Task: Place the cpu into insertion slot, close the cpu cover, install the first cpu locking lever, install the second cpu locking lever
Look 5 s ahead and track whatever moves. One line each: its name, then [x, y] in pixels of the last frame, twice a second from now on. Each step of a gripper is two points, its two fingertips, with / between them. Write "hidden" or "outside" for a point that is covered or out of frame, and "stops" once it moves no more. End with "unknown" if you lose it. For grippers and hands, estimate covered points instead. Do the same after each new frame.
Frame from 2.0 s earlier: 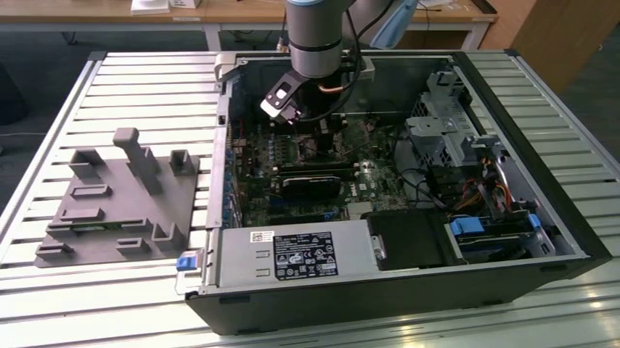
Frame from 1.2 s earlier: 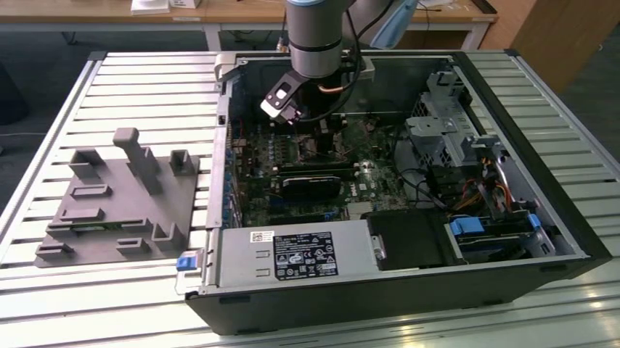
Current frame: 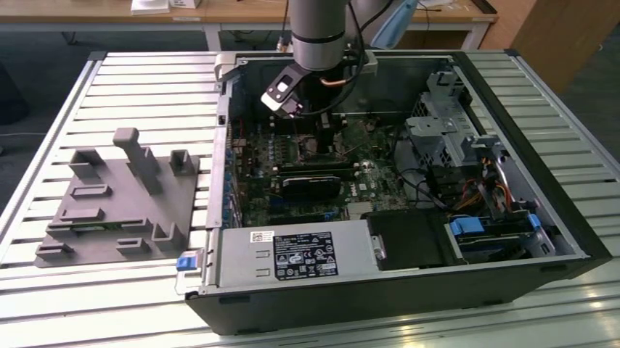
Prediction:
gripper: [322, 158]/[318, 140] [321, 155]/[318, 142] [319, 150]/[318, 145] [318, 147]/[318, 146] [318, 145]/[318, 145] [318, 145]/[318, 144] [318, 143]/[318, 143] [318, 141]/[318, 141] [318, 138]/[318, 138] [318, 136]/[318, 135] [318, 133]/[318, 133]

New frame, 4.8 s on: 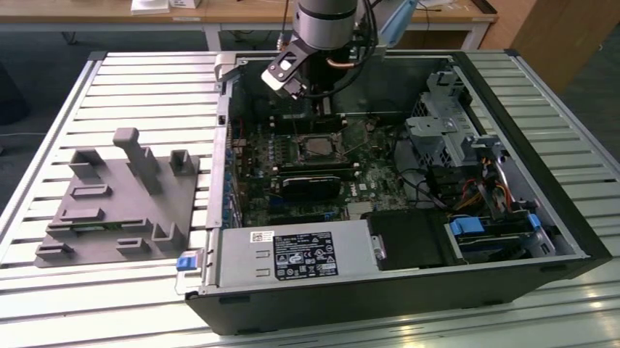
gripper: [318, 134]/[318, 134] [318, 131]/[318, 130] [319, 126]/[319, 126] [319, 127]/[319, 126] [320, 131]/[320, 130] [323, 132]/[323, 131] [330, 131]/[329, 131] [332, 131]/[332, 131] [334, 132]/[334, 131] [340, 132]/[340, 131] [344, 131]/[344, 131]

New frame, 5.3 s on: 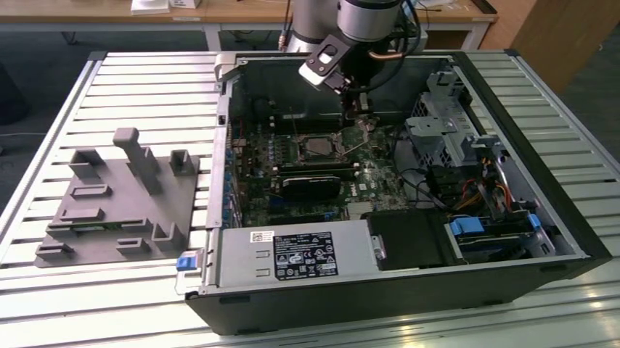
gripper: [345, 131]/[345, 131] [349, 131]/[349, 131] [353, 131]/[352, 130] [358, 130]/[358, 129] [360, 130]/[360, 129] [365, 130]/[365, 130] [368, 130]/[368, 130] [371, 130]/[371, 130] stops

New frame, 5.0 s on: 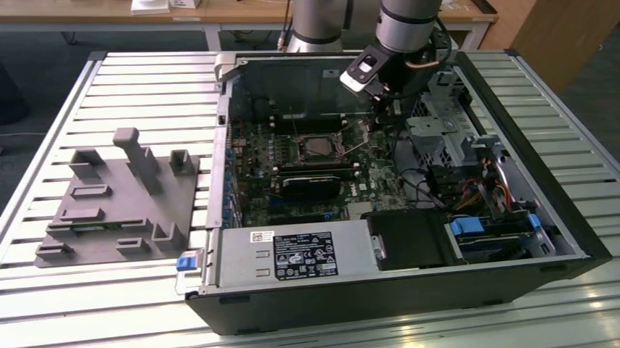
gripper: [374, 134]/[374, 133] [373, 135]/[372, 135] [370, 135]/[370, 134] [366, 134]/[365, 133] [362, 134]/[362, 134] [360, 134]/[359, 134] [358, 135]/[358, 134] [356, 135]/[356, 134] stops

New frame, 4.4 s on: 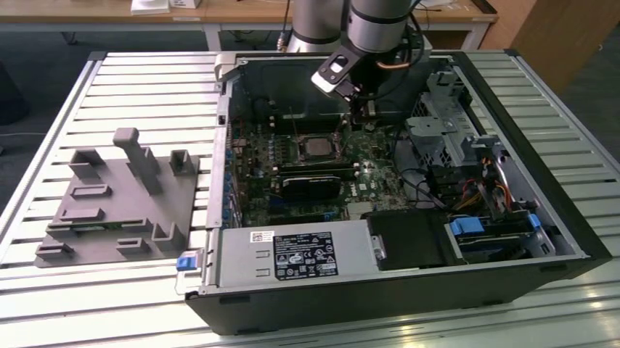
metal cpu cover: [344, 131] [343, 131] [343, 130] [342, 130] [341, 130] [339, 130] [330, 133] [323, 138] [318, 145] stops
gripper: [353, 135]/[353, 134] [352, 135]/[352, 134] [352, 135]/[351, 134] [350, 135]/[350, 135] [349, 135]/[349, 135] [348, 135]/[347, 135] [345, 135]/[345, 135] [342, 135]/[342, 135] [338, 136]/[338, 135] [334, 137]/[334, 136] [332, 140]/[332, 140]

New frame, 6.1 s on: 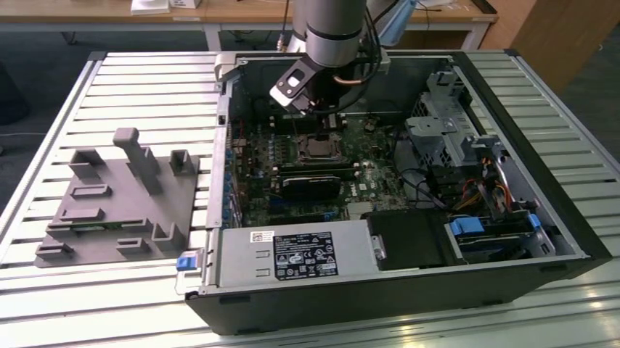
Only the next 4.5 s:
gripper: [322, 145]/[322, 144] [318, 146]/[318, 146] [313, 148]/[313, 147] [310, 149]/[310, 149] [309, 151]/[309, 151] [308, 152]/[308, 151] [308, 150]/[308, 149] [309, 149]/[309, 149] [314, 149]/[314, 148] [317, 149]/[317, 148]

